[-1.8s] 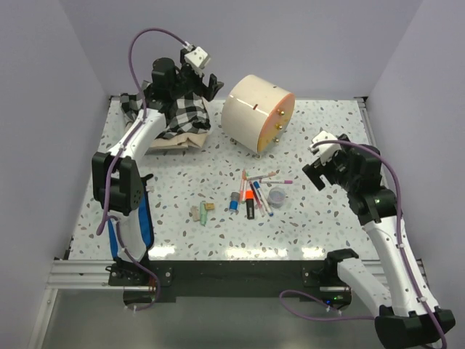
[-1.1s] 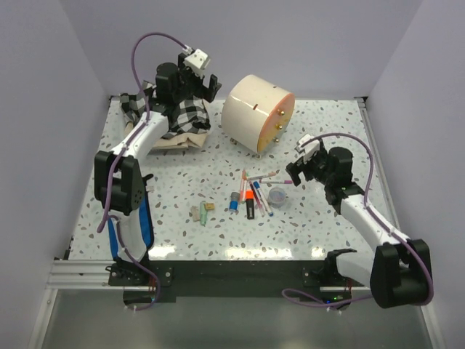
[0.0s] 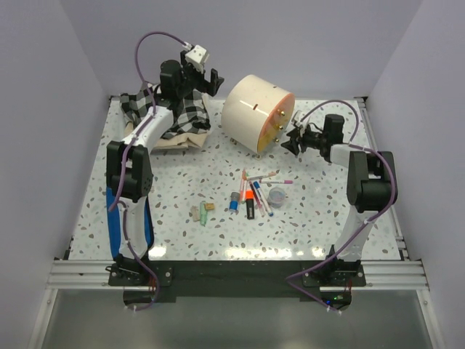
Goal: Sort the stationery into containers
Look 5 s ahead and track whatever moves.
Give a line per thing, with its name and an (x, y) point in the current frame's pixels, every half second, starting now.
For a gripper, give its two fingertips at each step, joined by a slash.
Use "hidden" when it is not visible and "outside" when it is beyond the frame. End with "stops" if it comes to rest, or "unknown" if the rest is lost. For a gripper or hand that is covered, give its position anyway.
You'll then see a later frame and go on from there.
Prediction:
grey-green drawer with brass knob: (263, 135) (263, 135) (262, 135) (260, 135) (260, 134) (259, 134) (263, 136) (272, 141) (277, 144) (281, 146) (284, 147)
robot's left gripper: (204, 66)/(223, 78) (203, 64)/(222, 77) (199, 67)/(219, 78) (199, 69)/(218, 80) (199, 71)/(218, 82) (199, 72)/(218, 83) (199, 72)/(218, 83) (199, 71)/(218, 82) (200, 71)/(219, 82) (200, 78)/(219, 88) (197, 73)/(217, 85)
robot's right gripper: (281, 144)/(286, 135) (273, 145)/(278, 137) (275, 142)/(279, 135) (271, 146)/(275, 141) (270, 144)/(274, 138) (271, 143)/(274, 138) (275, 146)/(277, 143) (283, 155)/(285, 152) (286, 156)/(289, 153) (292, 160)/(295, 157) (296, 162)/(299, 159)

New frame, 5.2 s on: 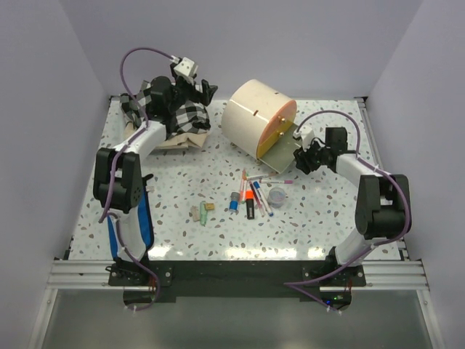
robot's left gripper: (197, 75)/(216, 86) (186, 85)/(208, 96) (175, 115)/(198, 124) (172, 120)/(195, 129) (179, 125)/(201, 130) (182, 114)/(204, 121) (184, 107)/(206, 114) (189, 105)/(210, 112) (188, 105)/(210, 114) (141, 104)/(166, 109) (130, 108)/(158, 114)
robot's right gripper: (296, 166)/(304, 158) (302, 165)/(314, 152) (265, 159)/(275, 144) (260, 166)/(269, 149) (274, 172)/(283, 152) (271, 175)/(279, 155) (270, 175)/(278, 156) (270, 175)/(278, 155) (267, 172)/(273, 151) (240, 163)/(235, 149) (242, 196)/(231, 189)

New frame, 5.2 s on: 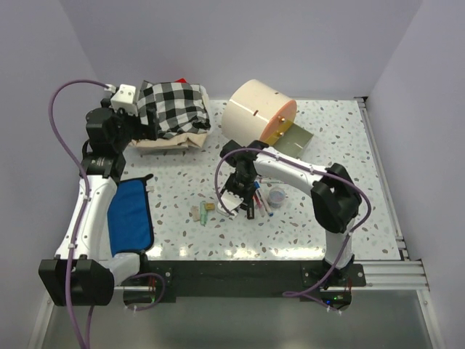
blue and grey glue stick: hidden hidden hidden hidden (230, 187) hidden hidden hidden hidden hidden (300, 160)
robot's left gripper: (130, 113)/(158, 119) (128, 116)/(156, 121) (131, 118)/(158, 122) (136, 119)/(162, 123) (144, 110)/(168, 113) (148, 98)/(171, 101) (157, 98)/(179, 102) (162, 96)/(183, 101) stops
robot's right gripper: (241, 200)/(230, 194) (241, 202)/(230, 198) (238, 203)/(230, 199) (235, 200)/(228, 196) (236, 185)/(231, 178) (282, 160)/(281, 151) (287, 156)/(286, 148) (288, 154)/(287, 147) (290, 152)/(289, 144) (294, 157)/(294, 149) (302, 163)/(305, 156)

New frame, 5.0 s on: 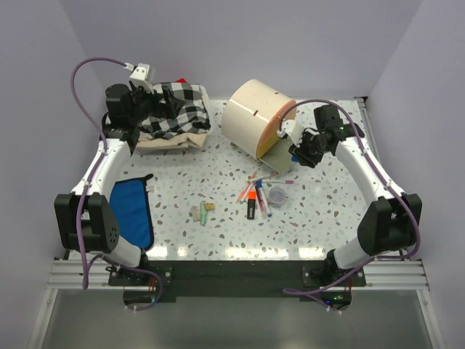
blue and grey glue stick: (300, 160) (308, 167) (307, 186) (305, 193) (305, 193) (305, 193) hidden hidden hidden (305, 193) (305, 193)
robot's left gripper: (163, 96)/(184, 101) (165, 96)/(185, 102) (167, 98)/(188, 104) (167, 98)/(188, 104) (149, 85)/(172, 89) (137, 91)/(161, 92) (135, 90)/(159, 91) (136, 95)/(160, 96) (134, 95)/(158, 95) (136, 92)/(160, 92) (138, 88)/(161, 89)
robot's right gripper: (302, 163)/(305, 156) (308, 172)/(314, 167) (306, 191)/(312, 188) (300, 187)/(311, 180) (245, 184)/(241, 169) (216, 193)/(209, 179) (210, 208)/(206, 195) (209, 211)/(207, 201) (215, 205)/(215, 203) (258, 148)/(259, 145) (284, 156)/(285, 153)

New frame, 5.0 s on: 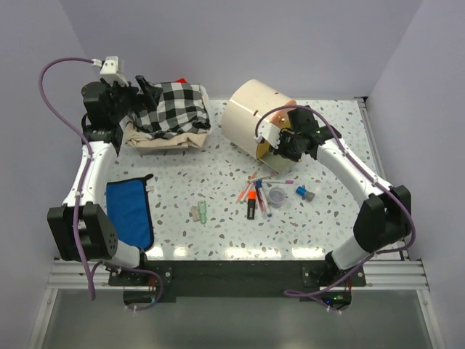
mint green highlighter: (203, 212) (203, 212) (203, 212) (203, 212) (203, 212) hidden hidden (215, 206) hidden (281, 155) (284, 155)
robot's left gripper: (138, 88)/(161, 89) (139, 88)/(162, 89) (139, 89)/(162, 90) (131, 96)/(156, 97) (126, 87)/(151, 87) (119, 92)/(143, 89) (121, 92)/(144, 90) (128, 94)/(150, 92) (135, 81)/(157, 82) stops
robot's right gripper: (283, 156)/(284, 153) (283, 161)/(286, 150) (262, 180)/(260, 165) (221, 192)/(211, 185) (213, 209)/(200, 205) (210, 211)/(199, 208) (208, 209)/(205, 208) (229, 196)/(226, 193) (273, 172)/(271, 167) (287, 157)/(287, 153) (291, 157)/(290, 146)

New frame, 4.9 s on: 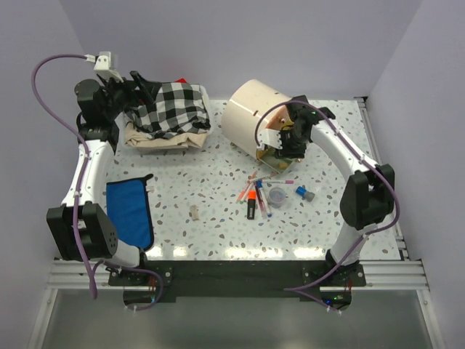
beige eraser: (195, 213) (195, 213) (195, 213) (195, 213) (195, 213) (199, 205) hidden hidden (292, 153) (287, 158) (286, 159)
robot's left gripper: (138, 82)/(160, 83) (131, 94)/(155, 95) (92, 113)/(123, 109) (74, 119)/(105, 112) (77, 118)/(107, 111) (84, 117)/(115, 112) (125, 86)/(153, 94) (139, 62)/(165, 71) (145, 62)/(170, 72) (177, 58)/(198, 70) (197, 76)/(197, 76)
robot's right gripper: (290, 157)/(289, 147) (255, 177)/(254, 164) (193, 198)/(206, 189) (191, 209)/(204, 204) (191, 213)/(200, 210) (196, 207)/(196, 207) (262, 142)/(263, 142) (300, 145)/(300, 145) (287, 149)/(292, 148) (293, 143)/(303, 144) (324, 158)/(324, 158)

